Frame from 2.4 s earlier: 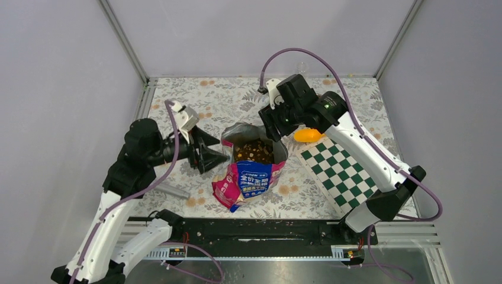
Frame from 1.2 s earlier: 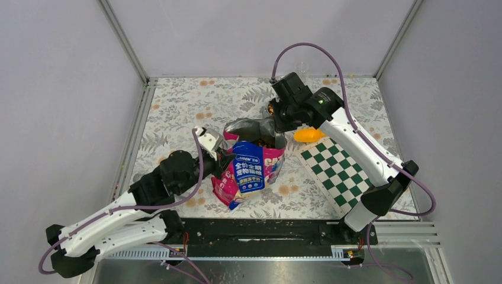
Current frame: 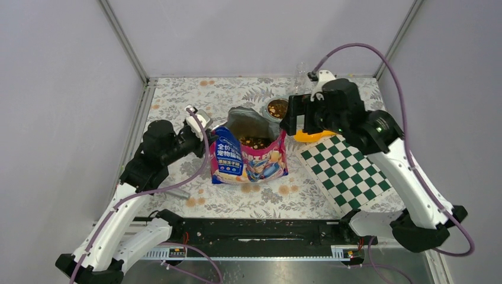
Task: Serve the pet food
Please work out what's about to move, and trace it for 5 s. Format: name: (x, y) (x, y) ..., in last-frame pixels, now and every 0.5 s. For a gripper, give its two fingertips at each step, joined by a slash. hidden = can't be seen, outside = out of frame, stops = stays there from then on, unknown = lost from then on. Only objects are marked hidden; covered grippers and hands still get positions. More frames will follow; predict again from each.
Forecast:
pink and blue cat food bag: (249, 148) (249, 148) (249, 149) (249, 150) (251, 154) stops
robot's left gripper: (215, 132)/(219, 135) (220, 132)/(230, 148) (222, 128)/(229, 144) (228, 138)/(228, 138) (213, 136)/(213, 136) (212, 138)/(213, 138) (202, 128)/(207, 136) (193, 109)/(206, 130) (205, 122)/(213, 140) (214, 130)/(216, 137) (216, 133)/(216, 134)
robot's right gripper: (281, 124)/(305, 120) (283, 138)/(298, 124) (276, 147)/(282, 128) (269, 138)/(270, 136) (285, 136)/(285, 136) (288, 140)/(288, 140) (293, 137)/(298, 127) (292, 115)/(301, 102) (283, 118)/(291, 105) (279, 122)/(287, 108) (279, 123)/(288, 109)

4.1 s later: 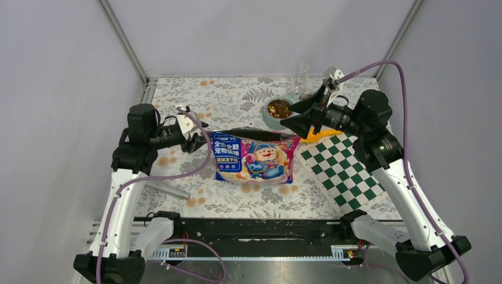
robot's left gripper: (209, 125)/(213, 137) (216, 134)/(216, 135) (215, 129)/(217, 136) (220, 135)/(220, 135) (220, 127)/(223, 136) (223, 133)/(223, 134) (224, 131)/(225, 135) (227, 134)/(227, 135) (229, 129)/(231, 136) (232, 133)/(233, 136) (237, 134)/(237, 134)
robot's right gripper: (280, 120)/(288, 107) (279, 123)/(288, 108) (279, 126)/(288, 111) (279, 129)/(290, 115) (281, 131)/(292, 118) (282, 134)/(294, 118) (286, 141)/(296, 122) (287, 140)/(297, 122) stops

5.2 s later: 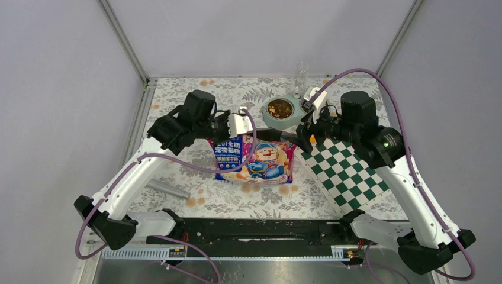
robot's left gripper: (238, 132)/(238, 136) (241, 134)/(241, 135) (246, 134)/(246, 135) (251, 135)/(251, 135) (253, 133)/(253, 137) (253, 135)/(253, 135) (258, 131)/(258, 139) (257, 137)/(257, 137) (250, 131)/(250, 134) (236, 134)/(236, 134) (235, 133)/(235, 134)
robot's right gripper: (289, 139)/(301, 120) (290, 140)/(301, 121) (291, 140)/(303, 120) (292, 140)/(304, 121) (293, 140)/(305, 120) (293, 140)/(305, 120) (293, 141)/(306, 122) (294, 141)/(307, 121) (296, 146)/(303, 124) (289, 143)/(291, 125) (279, 138)/(280, 125)

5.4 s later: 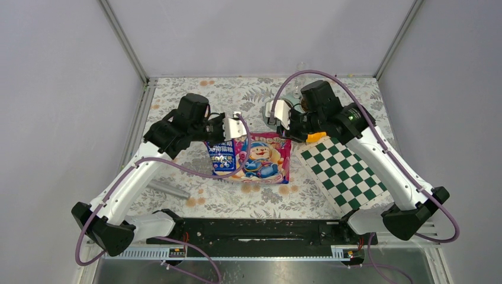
robot's left gripper: (234, 133)/(234, 134) (232, 133)/(232, 134) (231, 133)/(231, 134) (229, 133)/(229, 135) (228, 133)/(229, 134) (226, 132)/(227, 134) (222, 132)/(223, 134) (215, 132)/(216, 134) (210, 130)/(211, 133) (203, 130)/(204, 134) (209, 131)/(211, 135)
robot's right gripper: (280, 137)/(281, 131) (278, 138)/(278, 133) (275, 138)/(276, 133) (271, 136)/(271, 136) (263, 135)/(263, 135) (255, 134)/(255, 134) (250, 133)/(250, 133) (244, 135)/(244, 135) (241, 136)/(241, 136) (238, 136)/(238, 136) (229, 142)/(231, 133)

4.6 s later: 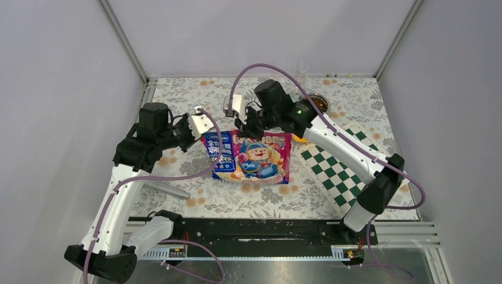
robot's left gripper: (203, 131)/(205, 134) (210, 131)/(212, 134) (218, 132)/(218, 133) (216, 132)/(216, 133) (215, 132)/(215, 132) (215, 132)/(215, 132) (216, 132)/(216, 132) (215, 132)/(216, 132) (215, 132)/(216, 133) (204, 115)/(210, 131) (200, 95)/(213, 111)
robot's right gripper: (238, 136)/(238, 136) (227, 142)/(229, 133) (222, 135)/(222, 134) (227, 135)/(227, 135) (237, 134)/(238, 134) (248, 135)/(248, 135) (267, 135)/(267, 134) (282, 135)/(282, 135) (298, 133)/(298, 133) (320, 137)/(327, 122) (285, 139)/(289, 124)

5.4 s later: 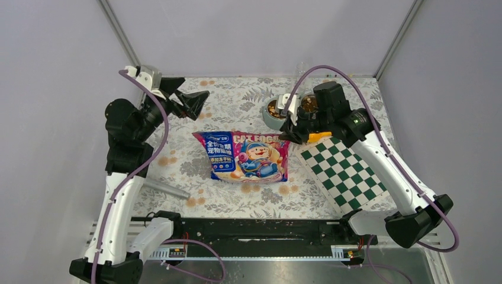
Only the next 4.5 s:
pink and blue cat food bag: (246, 157) (247, 156) (247, 157) (247, 157) (247, 157) (247, 156) (247, 156) (247, 155) (250, 155) (256, 155)
robot's left gripper: (185, 78)/(208, 90) (232, 97)/(246, 117) (261, 126)/(265, 147) (264, 129)/(265, 133) (260, 133)/(260, 133) (251, 131)/(251, 132) (241, 128)/(242, 129) (219, 127)/(219, 127) (202, 126)/(202, 127) (151, 132)/(151, 133)
robot's right gripper: (279, 138)/(280, 130) (276, 135)/(276, 135) (276, 134)/(276, 134) (276, 134)/(276, 134) (275, 133)/(275, 133) (275, 131)/(275, 131) (278, 130)/(278, 130) (277, 131)/(277, 131) (277, 132)/(277, 132) (290, 135)/(290, 135)

